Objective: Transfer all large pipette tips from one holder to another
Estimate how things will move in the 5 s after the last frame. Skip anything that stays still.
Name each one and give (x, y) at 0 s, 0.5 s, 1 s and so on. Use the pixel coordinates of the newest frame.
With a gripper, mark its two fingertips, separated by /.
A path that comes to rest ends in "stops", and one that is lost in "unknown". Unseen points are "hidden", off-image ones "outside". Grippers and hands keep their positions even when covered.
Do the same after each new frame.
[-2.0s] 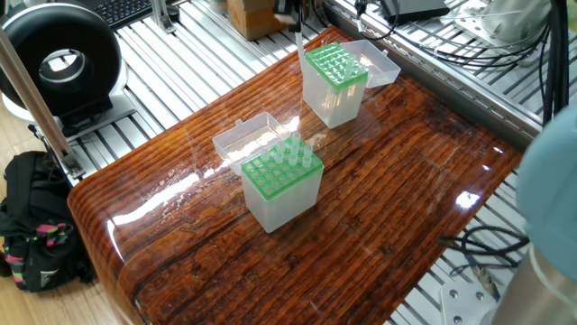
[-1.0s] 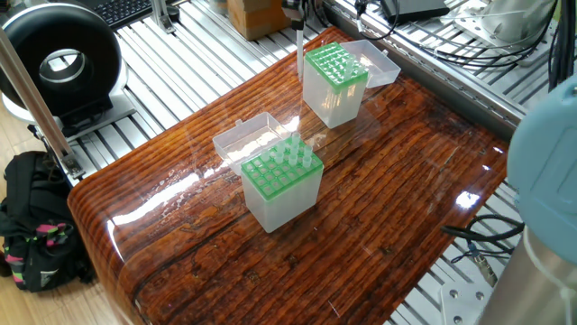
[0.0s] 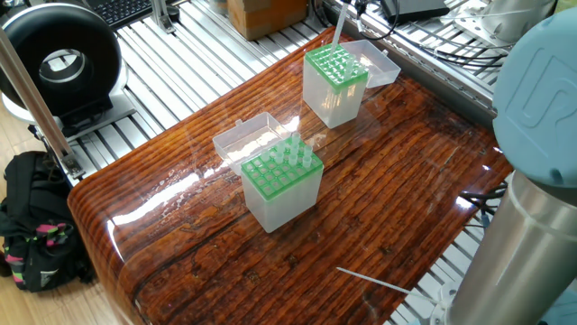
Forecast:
large translucent pipette tip: (338, 30) (340, 35) (340, 35) (344, 34) (348, 33) (349, 32) (349, 32) (350, 27) stops
gripper: (343, 10)/(343, 10) (347, 16)/(347, 16) (348, 15)/(348, 15) (350, 12)/(350, 11) (352, 9)/(352, 8) (353, 4)/(353, 3) outside (353, 1)/(353, 1) (353, 3)/(353, 3) (355, 1)/(355, 0) outside

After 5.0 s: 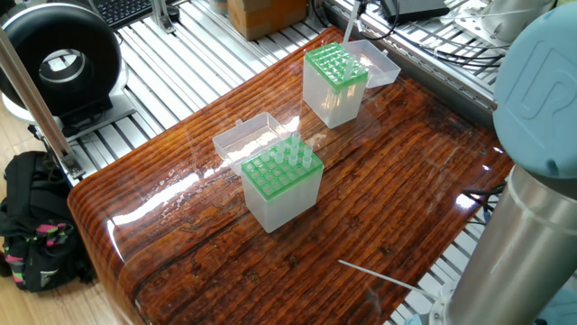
large translucent pipette tip: (350, 26) (340, 20) (340, 20) (341, 22) (344, 22) (347, 23) stops
gripper: (353, 3)/(353, 3) (355, 0)/(355, 0) outside outside outside outside outside outside outside (351, 0)/(351, 0) (352, 2)/(352, 2)

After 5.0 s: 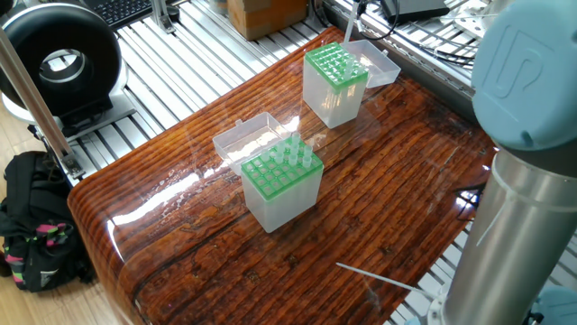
large translucent pipette tip: (350, 26) (350, 26) (339, 72) stops
gripper: (348, 7)/(352, 1) (347, 9)/(352, 0) (339, 13)/(344, 5) (315, 29)/(321, 23) (310, 49)/(317, 43) (314, 52)/(318, 42) (289, 75)/(292, 63) (263, 102)/(266, 90) (258, 106)/(261, 95) (272, 106)/(275, 95) (268, 129)/(270, 112)

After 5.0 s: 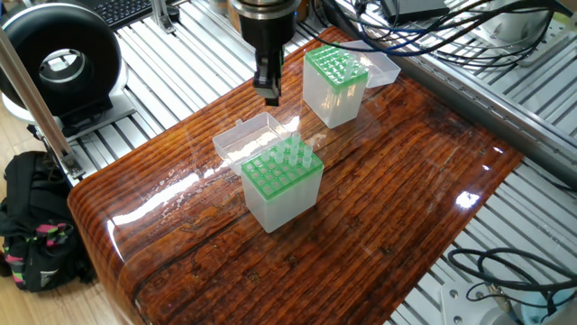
gripper: (273, 107)/(276, 95) (266, 133)/(268, 116) (254, 148)/(255, 130) (252, 146)/(253, 129) (253, 150)/(254, 133) (258, 156)/(258, 138) (262, 161)/(262, 143) (263, 164)/(263, 147) stops

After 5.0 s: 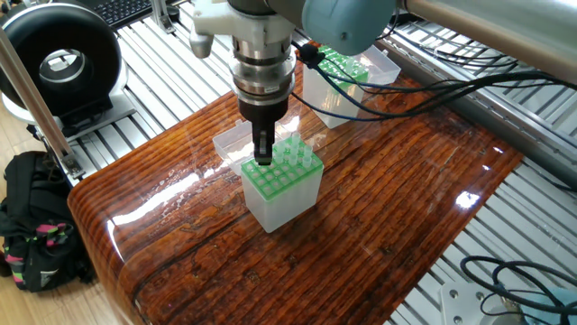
large translucent pipette tip: (266, 172) (266, 172) (266, 172) (266, 172) (265, 153) (264, 148) (263, 146) (263, 132) (264, 131) (259, 120) (246, 84)
gripper: (264, 164)/(264, 150) (263, 162)/(264, 150) (263, 161)/(263, 152) (262, 159)/(263, 151) (260, 155)/(261, 147) (259, 148)/(260, 140) (260, 138)/(261, 131) (258, 127)/(260, 120) (258, 119)/(259, 112) (259, 112)/(261, 105) (259, 106)/(260, 98)

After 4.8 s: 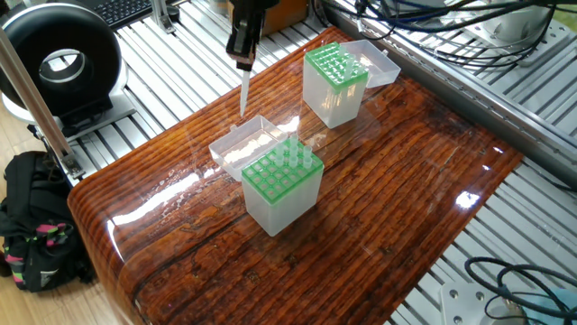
large translucent pipette tip: (244, 88) (247, 79) (251, 70) (254, 63) (258, 53) (265, 39) (275, 18) (277, 16) (277, 16) (298, 11) (311, 10)
gripper: (245, 71)/(247, 64) (242, 64)/(245, 59) (250, 55)/(251, 52) (259, 28)/(260, 27) (269, 29)/(270, 26) (271, 19)/(272, 17) outside outside outside outside outside

